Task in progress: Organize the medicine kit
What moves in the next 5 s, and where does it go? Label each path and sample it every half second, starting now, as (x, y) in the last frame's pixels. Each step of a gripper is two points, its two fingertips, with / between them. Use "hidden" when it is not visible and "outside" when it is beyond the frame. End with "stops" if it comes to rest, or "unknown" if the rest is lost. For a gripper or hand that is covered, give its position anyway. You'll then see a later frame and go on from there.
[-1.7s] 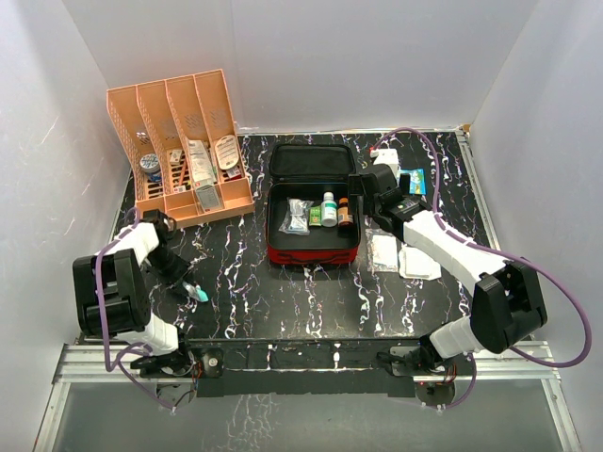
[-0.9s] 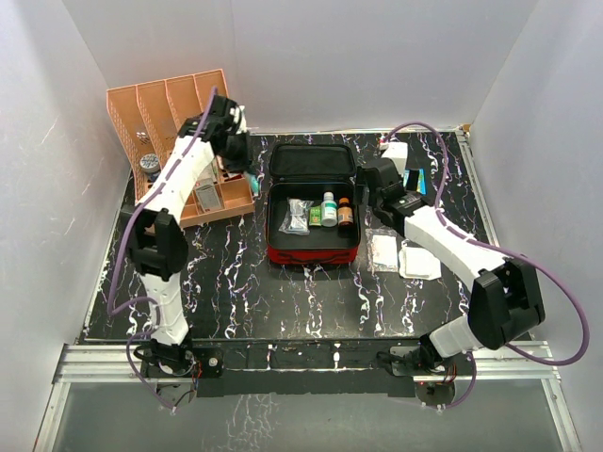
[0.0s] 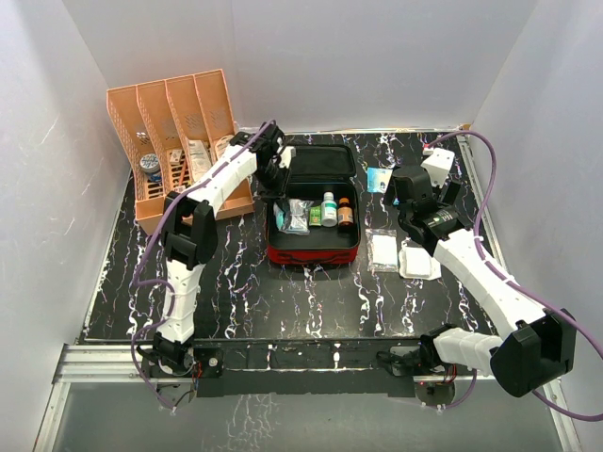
clear zip bag with white pad: (383, 250) (383, 250) (383, 250) (383, 250) (383, 250) (383, 251) (382, 249) (367, 215) (345, 191) (325, 217) (327, 237)
robot's left gripper: (282, 210)/(284, 210) (273, 206)/(289, 208) (271, 195)/(291, 198) (258, 146)/(287, 155) (249, 160)/(277, 167) (251, 171)/(279, 178) (252, 172)/(280, 178) (252, 172)/(280, 179) (249, 179)/(277, 185) (243, 181)/(272, 186) (240, 184)/(269, 189)
robot's right gripper: (400, 191)/(434, 202) (400, 191)/(434, 202) (394, 201)/(428, 209) (377, 234)/(408, 237) (370, 244)/(397, 245) (373, 251)/(394, 252) (382, 248)/(382, 248) (378, 186)/(378, 186) (344, 190)/(344, 190) (319, 214)/(319, 214) (329, 237)/(329, 237)

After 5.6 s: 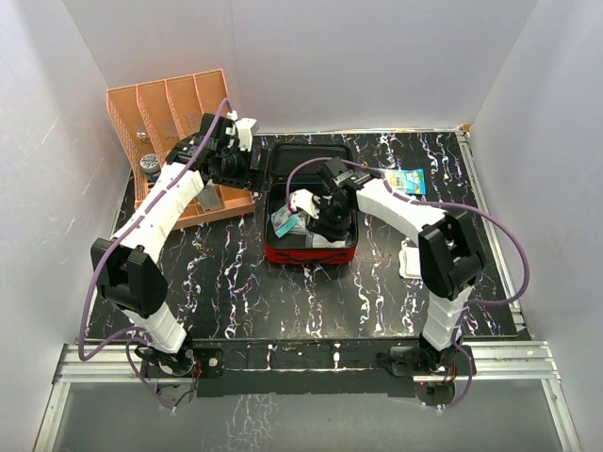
white gauze packet: (419, 263) (419, 263) (419, 263) (419, 263) (418, 263) (416, 238) (335, 198) (308, 219) (294, 229) (290, 233) (288, 234)
robot's left gripper: (240, 183)/(268, 188) (239, 182)/(267, 188) (236, 179)/(265, 185) (245, 186)/(273, 193) (246, 184)/(274, 191) (247, 184)/(274, 192) (244, 186)/(272, 193) (228, 192)/(257, 196) (214, 200)/(245, 200) stops
robot's right gripper: (329, 239)/(330, 228) (353, 183)/(379, 161) (391, 241)/(424, 244) (393, 250)/(425, 256) (404, 260)/(412, 261) (407, 236)/(407, 236) (329, 195)/(329, 195) (306, 219)/(306, 219) (294, 232)/(294, 232) (293, 238)/(294, 235) (298, 230)/(304, 220)

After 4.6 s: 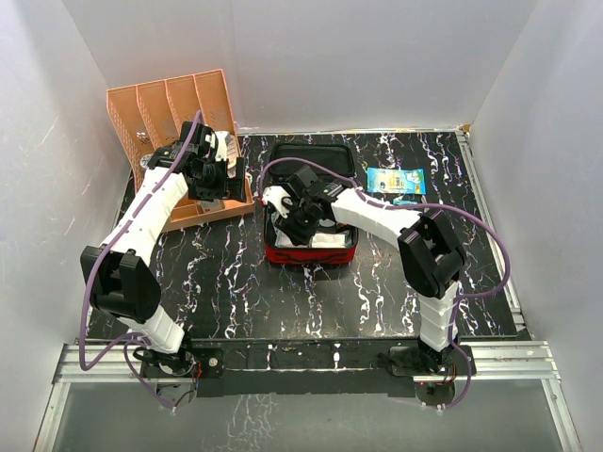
small clear packet with teal header: (284, 220) (285, 218) (285, 218) (285, 218) (286, 220) (291, 231) (297, 245) (301, 252) stops
clear zip bag with white pad: (328, 240) (328, 240) (328, 240) (328, 240) (330, 242) (335, 254) (343, 271) (347, 278) stops
white gauze packet: (289, 234) (287, 234) (287, 234) (287, 234) (289, 237) (294, 249) (301, 265) (304, 273) stops
red medicine case with black lining: (311, 204) (311, 204) (311, 204) (311, 204) (313, 206) (319, 217) (326, 232) (330, 239) stops
white medicine bottle: (327, 209) (327, 209) (327, 209) (327, 209) (328, 211) (335, 222) (342, 237) (345, 243) stops
brown bottle with orange cap: (344, 214) (344, 214) (344, 214) (344, 214) (344, 215) (350, 226) (359, 242) (362, 248) stops
small green box: hidden hidden (313, 216) (313, 216) (314, 218) (320, 228) (327, 243) (331, 250) stops
robot's left gripper: (214, 199)/(244, 200) (226, 189)/(254, 192) (253, 203)/(276, 204) (258, 202)/(279, 204) (269, 215)/(271, 216) (273, 223)/(275, 223) (280, 242)/(282, 243) (285, 249)/(287, 249) (272, 246)/(299, 252) (273, 173)/(298, 175) (276, 177)/(294, 171)
robot's right gripper: (294, 242)/(297, 234) (309, 207)/(315, 202) (348, 190)/(359, 188) (353, 207)/(362, 205) (354, 212)/(356, 212) (359, 222)/(361, 222) (369, 241)/(370, 241) (374, 249)/(375, 249) (366, 230)/(381, 228) (366, 196)/(389, 195) (369, 192)/(392, 192)

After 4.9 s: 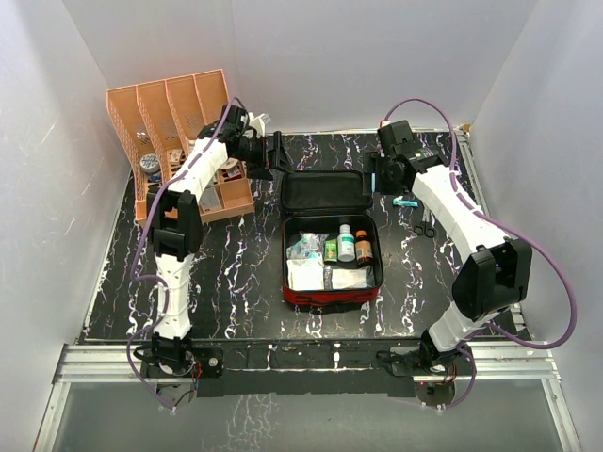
red medicine case with black lining: (331, 239) (331, 239) (331, 239) (331, 239) (333, 238) (333, 235) (333, 227) stops
robot's left gripper: (274, 178)/(293, 172) (277, 175)/(294, 169) (277, 184)/(295, 178) (287, 185)/(302, 178) (291, 186)/(303, 179) (292, 184)/(304, 176) (293, 175)/(304, 169) (293, 165)/(303, 162) (294, 161)/(302, 159) (298, 149)/(303, 151) (299, 153)/(303, 157)

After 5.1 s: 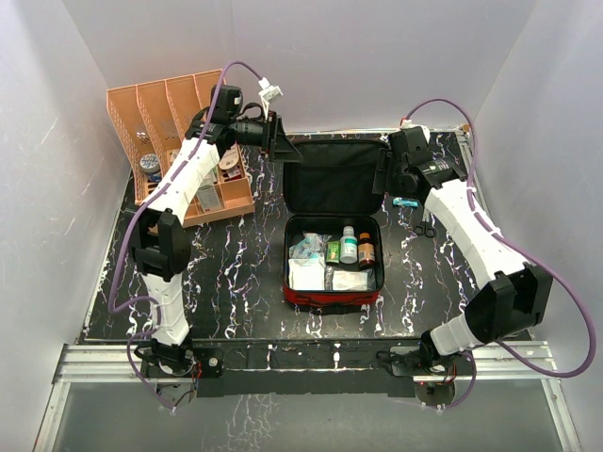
red medicine case with black lining: (334, 223) (334, 225) (332, 228) (326, 233) (324, 241) (327, 236) stops
robot's left gripper: (300, 155)/(303, 159) (302, 159)/(303, 160) (296, 164)/(296, 164) (283, 170)/(284, 171) (283, 192)/(283, 193) (293, 182)/(294, 183) (295, 182)/(296, 183) (295, 184)/(295, 185) stops
robot's right gripper: (381, 188)/(405, 191) (400, 186)/(424, 192) (412, 194)/(436, 202) (410, 187)/(431, 195) (398, 184)/(418, 192) (396, 178)/(416, 187) (389, 174)/(408, 183) (391, 166)/(405, 182) (390, 166)/(395, 186) (393, 172)/(392, 188) (392, 174)/(395, 190)

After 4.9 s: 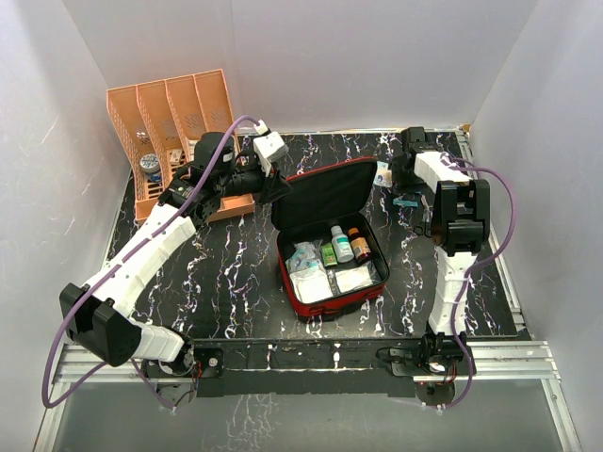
flat light blue pouch: (396, 177) (397, 177) (397, 177) (396, 177) (396, 177) (396, 177) (398, 177) (399, 177) (399, 177) (396, 194) (401, 204)
robot's right gripper: (392, 174)/(394, 190) (404, 178)/(411, 191) (420, 188)/(423, 191) (423, 192)/(423, 192) (411, 182)/(418, 193) (408, 180)/(415, 192) (404, 165)/(412, 179) (377, 156)/(383, 168) (383, 159)/(388, 172) (388, 176)/(393, 190) (392, 191)/(398, 204)

